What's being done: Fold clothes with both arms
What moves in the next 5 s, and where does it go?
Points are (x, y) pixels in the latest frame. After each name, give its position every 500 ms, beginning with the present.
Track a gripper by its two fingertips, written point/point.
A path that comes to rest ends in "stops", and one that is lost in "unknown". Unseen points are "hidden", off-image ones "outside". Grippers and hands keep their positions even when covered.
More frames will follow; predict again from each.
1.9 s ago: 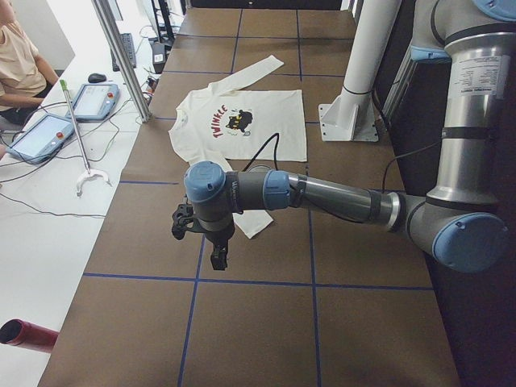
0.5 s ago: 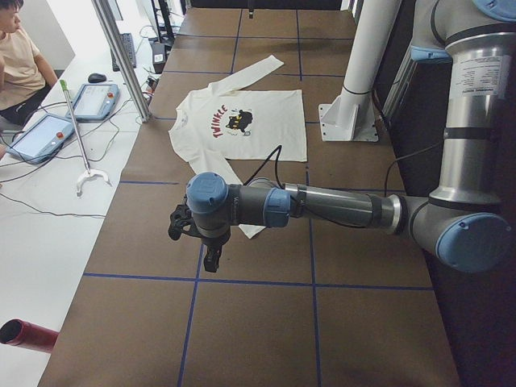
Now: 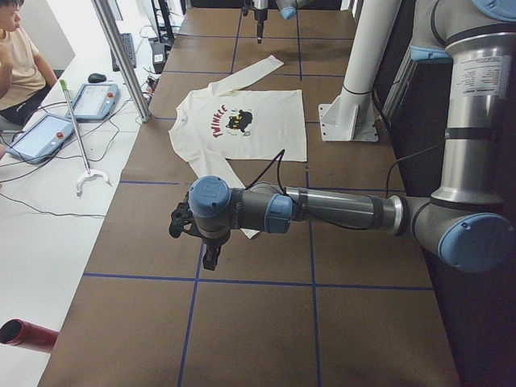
robot's left gripper: (214, 263)/(223, 234) (213, 262)/(221, 233) (213, 262)/(222, 233) (213, 261)/(222, 233) (212, 260)/(221, 232) (211, 259)/(220, 231) (210, 257)/(219, 229) (209, 255)/(219, 227) (210, 249)/(220, 221) (225, 229)/(230, 204) (236, 236)/(238, 216)
robot's right gripper: (259, 43)/(260, 38) (267, 56)/(269, 51) (270, 57)/(273, 52) (270, 58)/(273, 54) (272, 57)/(272, 57) (261, 60)/(261, 60) (240, 82)/(240, 82) (232, 132)/(232, 132) (228, 143)/(232, 140) (211, 103)/(223, 101) (216, 63)/(227, 63)

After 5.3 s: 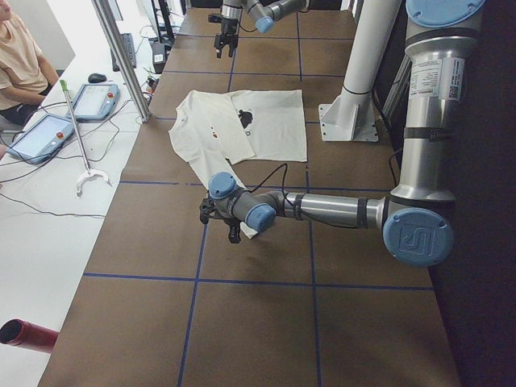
cream long-sleeve shirt: (234, 135) (234, 135) (234, 135) (234, 135) (234, 134) (236, 130) (237, 127) stops
robot's left gripper: (239, 240)/(241, 221) (246, 239)/(248, 221) (249, 240)/(251, 226) (250, 236)/(251, 232) (249, 208)/(249, 207) (226, 135)/(226, 135) (226, 83)/(226, 83) (234, 81)/(234, 80) (236, 77)/(235, 70) (241, 95)/(240, 82) (243, 109)/(244, 95)
robot's right gripper: (219, 59)/(230, 58) (220, 59)/(231, 57) (221, 59)/(231, 58) (221, 59)/(231, 58) (221, 57)/(232, 56) (224, 38)/(233, 38) (228, 23)/(236, 23) (231, 21)/(239, 21) (232, 24)/(240, 24) (244, 53)/(252, 51) (282, 89)/(289, 84)

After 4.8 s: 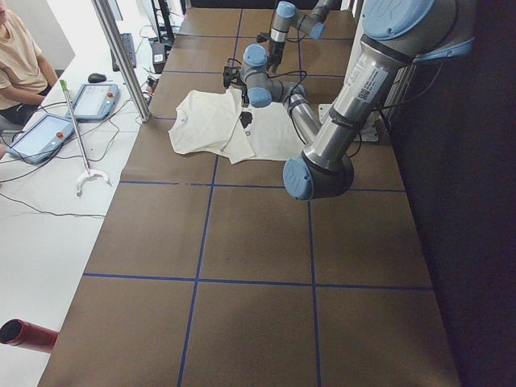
robot's left gripper: (243, 105)/(244, 91) (243, 110)/(244, 96) (243, 112)/(244, 98) (243, 113)/(244, 98) (246, 117)/(246, 103) (275, 139)/(271, 125) (298, 154)/(294, 143) (307, 161)/(302, 151) (307, 164)/(303, 155) (307, 161)/(305, 157) (309, 151)/(309, 151)
robot's right gripper: (263, 76)/(271, 72) (294, 95)/(301, 89) (297, 95)/(302, 90) (297, 93)/(300, 90) (299, 92)/(299, 91) (300, 88)/(300, 88) stops

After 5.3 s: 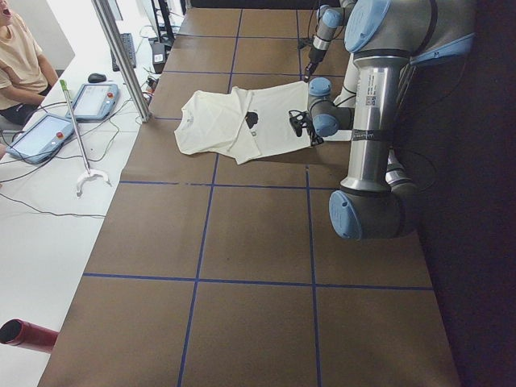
cream long-sleeve shirt: (244, 122) (237, 122) (230, 123) (223, 123) (220, 124) stops
robot's left gripper: (314, 144)/(314, 144) (308, 138)/(307, 138) (254, 138)/(253, 138) (212, 147)/(212, 147) (197, 152)/(197, 152) (195, 155)/(195, 154) (196, 158)/(195, 157) (196, 154)/(194, 147) (194, 149)/(193, 143) stops
robot's right gripper: (307, 81)/(307, 81) (301, 77)/(301, 77) (264, 81)/(264, 81) (227, 80)/(227, 80) (210, 85)/(210, 85) (206, 87)/(206, 87) (205, 88)/(206, 86) (206, 87)/(210, 84) (231, 86)/(235, 83) (248, 85)/(253, 82) (250, 89)/(255, 86)

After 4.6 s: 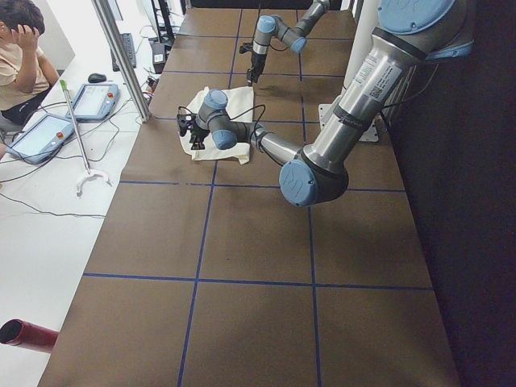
cream long-sleeve shirt: (218, 125) (218, 125) (218, 125) (219, 124) (247, 111) (277, 102) (289, 101) stops
robot's left gripper: (193, 150)/(192, 143) (191, 150)/(190, 144) (190, 150)/(188, 144) (188, 149)/(187, 143) (189, 146)/(187, 139) (194, 137)/(193, 130) (216, 119)/(214, 110) (256, 122)/(250, 108) (276, 132)/(269, 120) (278, 135)/(273, 125) (274, 133)/(272, 131)
robot's right gripper: (250, 86)/(255, 83) (250, 90)/(255, 87) (251, 91)/(254, 89) (253, 89)/(254, 89) (280, 78)/(280, 78) (332, 74)/(333, 74) (315, 78)/(319, 73) (277, 70)/(285, 67) (256, 70)/(264, 66) (251, 69)/(258, 65) (250, 69)/(258, 65)

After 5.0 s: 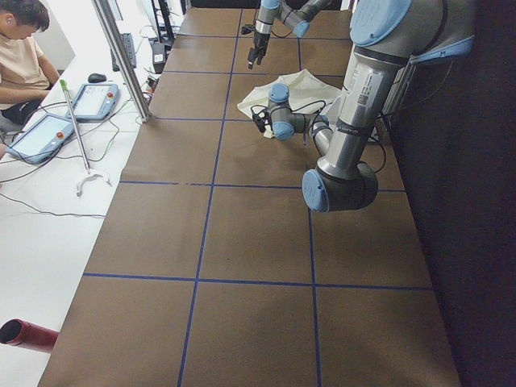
cream long-sleeve shirt: (289, 101) (287, 102) (267, 110) (246, 120) stops
robot's left gripper: (273, 134)/(272, 131) (270, 134)/(269, 133) (235, 137)/(235, 136) (194, 129)/(194, 128) (203, 125)/(198, 114) (213, 129)/(208, 117) stops
robot's right gripper: (250, 69)/(258, 65) (250, 69)/(258, 65) (250, 69)/(257, 65) (250, 70)/(258, 66) (255, 84)/(261, 79) (265, 101)/(270, 93) (268, 105)/(270, 94) (270, 98)/(271, 87) (273, 103)/(278, 93) (280, 105)/(285, 100) (283, 105)/(288, 100)

